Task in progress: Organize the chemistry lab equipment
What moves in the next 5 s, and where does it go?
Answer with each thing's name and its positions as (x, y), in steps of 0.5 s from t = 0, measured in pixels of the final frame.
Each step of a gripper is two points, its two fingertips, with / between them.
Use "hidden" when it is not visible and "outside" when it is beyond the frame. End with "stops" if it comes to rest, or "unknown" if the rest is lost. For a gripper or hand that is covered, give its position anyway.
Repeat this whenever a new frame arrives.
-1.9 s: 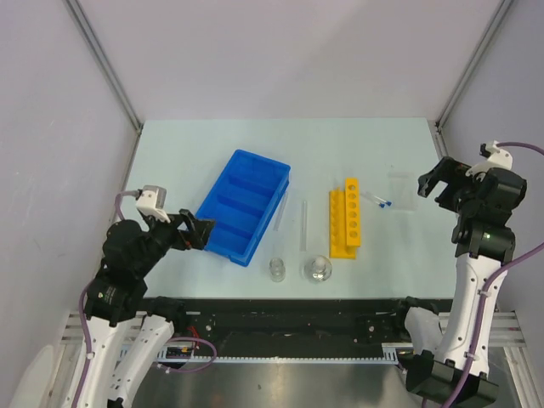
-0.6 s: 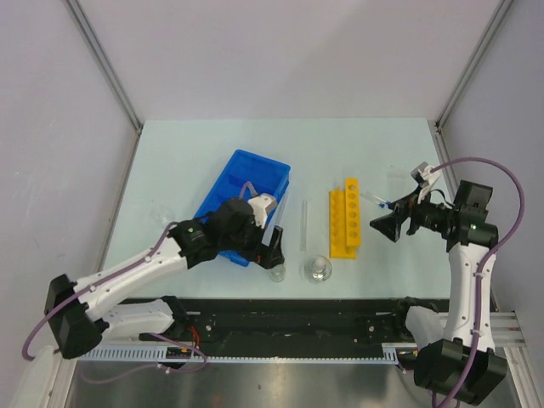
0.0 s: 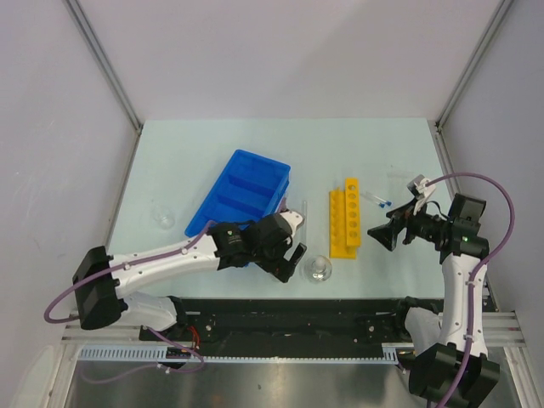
robot's left gripper: (267, 254)/(292, 272) (268, 254)/(292, 272) (268, 262)/(290, 279) (274, 266)/(285, 274) (280, 251)/(291, 259) (268, 169)/(280, 172) (254, 168)/(265, 170) (254, 174)/(265, 177) (246, 169)/(270, 173) (239, 157)/(266, 162) (263, 214)/(284, 219)

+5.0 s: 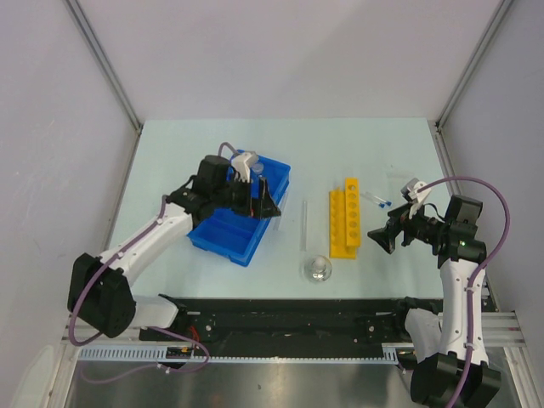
round glass flask with white stopper: (317, 269) (317, 269) (317, 269) (317, 269) hidden hidden hidden (258, 191) (250, 189) (245, 191) (244, 191)
robot's left gripper: (260, 208)/(280, 213) (289, 244)/(307, 259) (311, 254)/(323, 281) (313, 253)/(324, 281) (315, 258)/(324, 281) (315, 256)/(327, 279) (276, 216)/(296, 226) (246, 186)/(267, 188) (238, 189)/(260, 192) (234, 192)/(256, 196) (231, 184)/(257, 189)

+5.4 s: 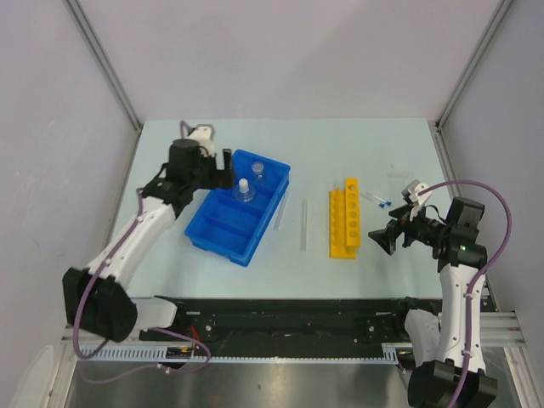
clear glass beaker: hidden hidden (162, 216) (162, 216) (162, 215) (162, 209) (162, 204) (177, 197) (202, 194) (224, 199) (232, 207)
robot's left gripper: (205, 173)/(234, 175) (160, 207)/(185, 193) (153, 224)/(176, 207) (151, 220)/(174, 204) (155, 219)/(172, 208) (157, 216)/(171, 207) (153, 208)/(168, 198) (158, 199)/(174, 188) (192, 192)/(208, 186) (214, 195)/(230, 191) (223, 205)/(238, 201)

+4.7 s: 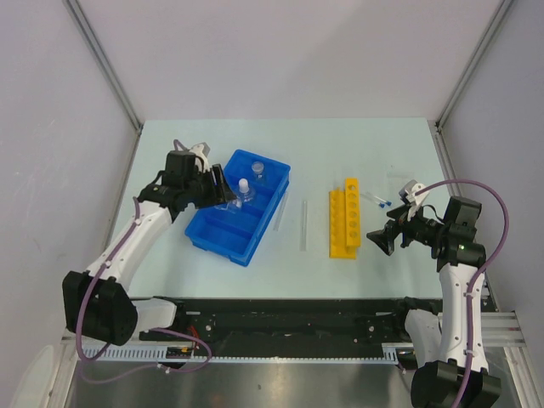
clear glass beaker: (230, 203) (233, 210) (232, 215) (232, 216) (233, 216) (233, 216) (233, 216) (233, 216) hidden hidden hidden
robot's left gripper: (219, 200)/(235, 197) (224, 207)/(240, 204) (224, 214)/(240, 212) (220, 214)/(243, 212) (198, 197)/(226, 200) (193, 200)/(221, 205) (197, 201)/(225, 207) (211, 203)/(236, 211) (261, 231)/(281, 242) (294, 221)/(316, 227) (297, 212)/(313, 218)
robot's right gripper: (368, 234)/(387, 213) (367, 234)/(386, 214) (368, 234)/(387, 214) (370, 233)/(390, 213) (379, 230)/(401, 211) (386, 227)/(411, 212) (387, 225)/(412, 212) (379, 227)/(400, 213) (371, 225)/(389, 211) (373, 227)/(392, 212) (374, 228)/(394, 212)

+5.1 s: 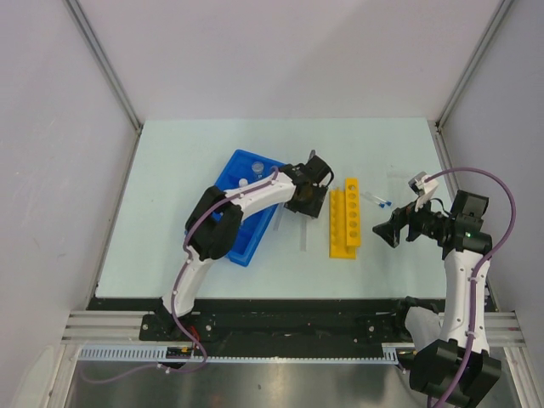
long glass test tube: (303, 225) (303, 225) hidden hidden hidden hidden hidden hidden hidden (321, 175) (357, 163)
robot's left gripper: (297, 211)/(313, 217) (299, 215)/(307, 218) (302, 221)/(305, 222) (306, 224)/(309, 225) (310, 236)/(313, 237) (305, 240)/(309, 241) (304, 239)/(307, 239) (294, 229)/(307, 231) (252, 186)/(273, 189) (209, 190)/(234, 204) (200, 210)/(227, 222)
robot's right gripper: (374, 228)/(394, 212) (375, 227)/(396, 212) (363, 241)/(377, 217) (339, 267)/(326, 236) (306, 271)/(284, 252) (300, 266)/(284, 254) (294, 257)/(289, 254) (291, 261)/(286, 258) (270, 256)/(267, 251) (319, 175)/(320, 169) (351, 157)/(354, 153)

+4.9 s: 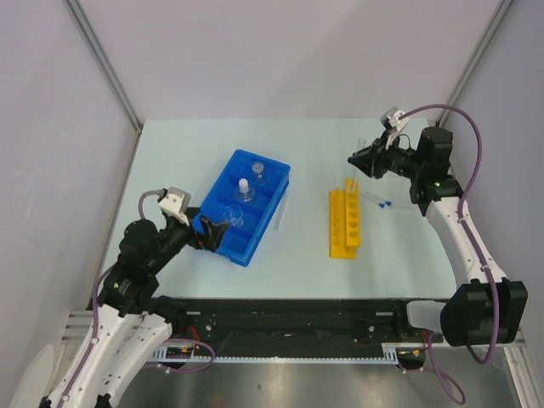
long glass test tube: (357, 163) (359, 162) (358, 166) (357, 169) (359, 176) (361, 184) stops
robot's right gripper: (349, 158)/(353, 155) (352, 155)/(356, 152) (352, 158)/(356, 155) (352, 160)/(356, 157) (351, 170)/(355, 167) (358, 175)/(364, 172) (357, 176)/(371, 167) (365, 166)/(382, 157) (364, 161)/(376, 161) (360, 157)/(371, 157) (360, 163)/(368, 162)

